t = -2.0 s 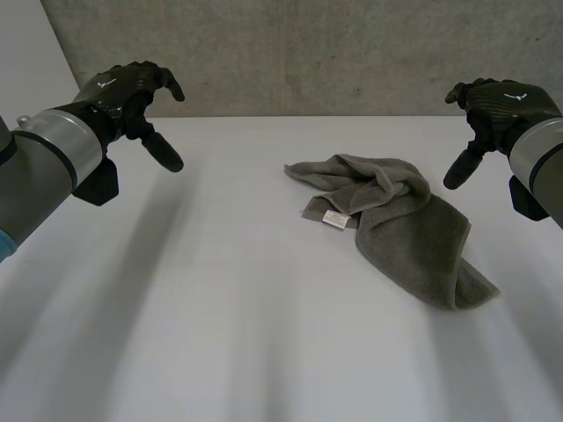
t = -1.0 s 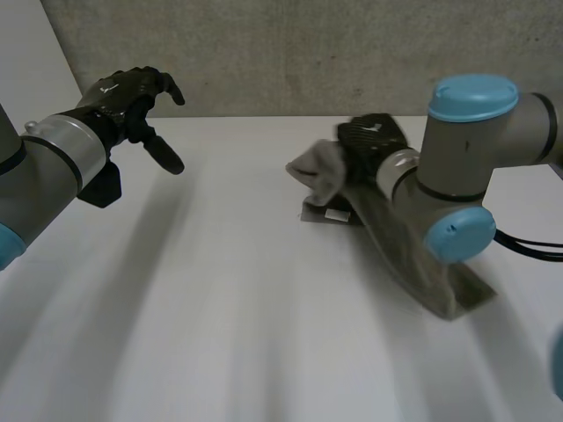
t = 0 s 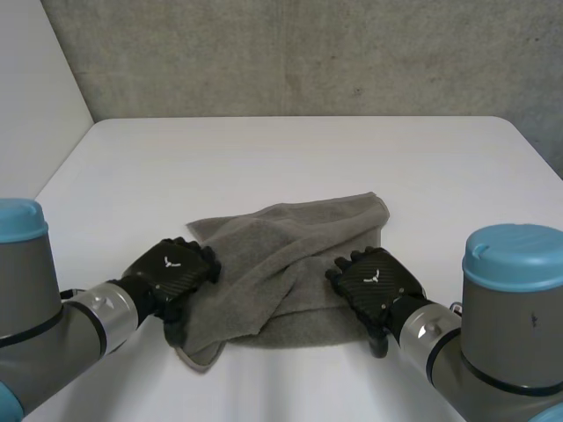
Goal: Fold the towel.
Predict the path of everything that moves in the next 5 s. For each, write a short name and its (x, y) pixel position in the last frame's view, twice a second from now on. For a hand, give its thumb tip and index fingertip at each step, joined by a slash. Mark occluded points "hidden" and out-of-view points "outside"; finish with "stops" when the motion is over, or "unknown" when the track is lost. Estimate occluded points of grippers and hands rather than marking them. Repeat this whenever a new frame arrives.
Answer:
gray towel: (283, 277) (283, 277) (285, 274) (296, 258) (305, 247) (307, 243) (305, 243) (277, 160) (272, 200) (280, 254) (273, 249)
left robot hand: (176, 342)/(215, 280) (173, 321)/(211, 268) (173, 300)/(209, 258) (189, 282)/(209, 254) (195, 285)/(215, 248) (202, 280)/(221, 245) (216, 260)/(227, 245) (156, 88)/(167, 82) (177, 148)/(187, 143) (183, 228)/(191, 220) (148, 211)/(155, 205)
right robot hand: (379, 353)/(331, 276) (378, 314)/(341, 256) (376, 271)/(349, 231) (369, 213)/(354, 188) (391, 207)/(374, 160) (367, 246)/(348, 193) (300, 292)/(285, 261) (350, 112)/(339, 91) (353, 178)/(331, 143) (358, 300)/(343, 222) (386, 332)/(374, 280)

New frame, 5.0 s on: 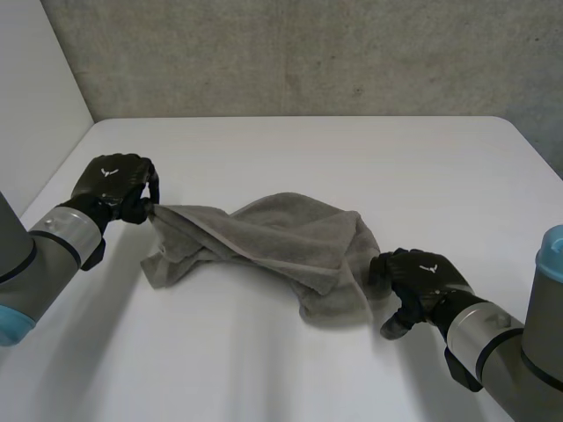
gray towel: (273, 249) (272, 247) (271, 245) (264, 243) (252, 242) (253, 242) (245, 236) (239, 235) (251, 215) (267, 213) (277, 243)
left robot hand: (148, 211)/(155, 205) (146, 215)/(154, 208) (146, 215)/(154, 208) (146, 203)/(156, 196) (146, 181)/(159, 175) (138, 187)/(148, 183) (133, 188)/(142, 185) (121, 186)/(132, 181) (128, 159)/(139, 154) (149, 174)/(160, 169) (158, 236)/(168, 231)
right robot hand: (386, 332)/(374, 280) (365, 323)/(353, 263) (354, 291)/(345, 241) (357, 275)/(344, 232) (369, 270)/(347, 231) (335, 295)/(328, 249) (319, 268)/(312, 225) (306, 277)/(300, 234) (333, 162)/(323, 143) (390, 164)/(369, 136) (400, 270)/(373, 221)

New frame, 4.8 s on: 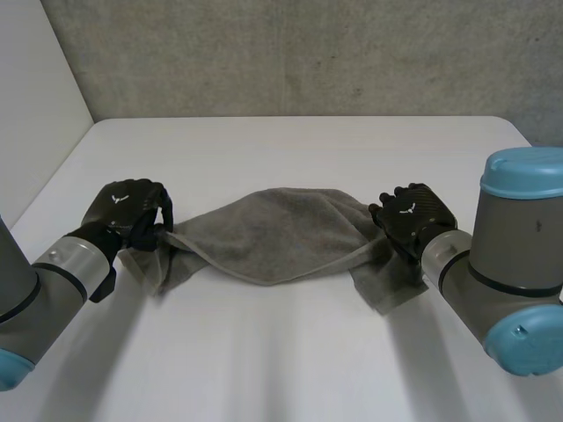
gray towel: (278, 243) (277, 244) (279, 234) (298, 194) (315, 194) (332, 195) (342, 198) (352, 200) (356, 201) (357, 200) (345, 166)
left robot hand: (159, 236)/(169, 230) (157, 237)/(166, 231) (148, 222)/(158, 216) (128, 158)/(138, 145) (168, 156)/(174, 122) (207, 154)/(210, 98) (249, 176)/(256, 133) (291, 199)/(302, 167) (305, 211)/(316, 186) (304, 208)/(314, 187) (233, 116)/(242, 101)
right robot hand: (406, 264)/(374, 215) (391, 280)/(372, 230) (384, 254)/(375, 210) (406, 104)/(395, 92) (402, 122)/(391, 108) (398, 141)/(387, 125) (423, 156)/(414, 139) (449, 171)/(441, 153) (459, 178)/(452, 158) (461, 174)/(454, 155) (482, 116)/(471, 97)

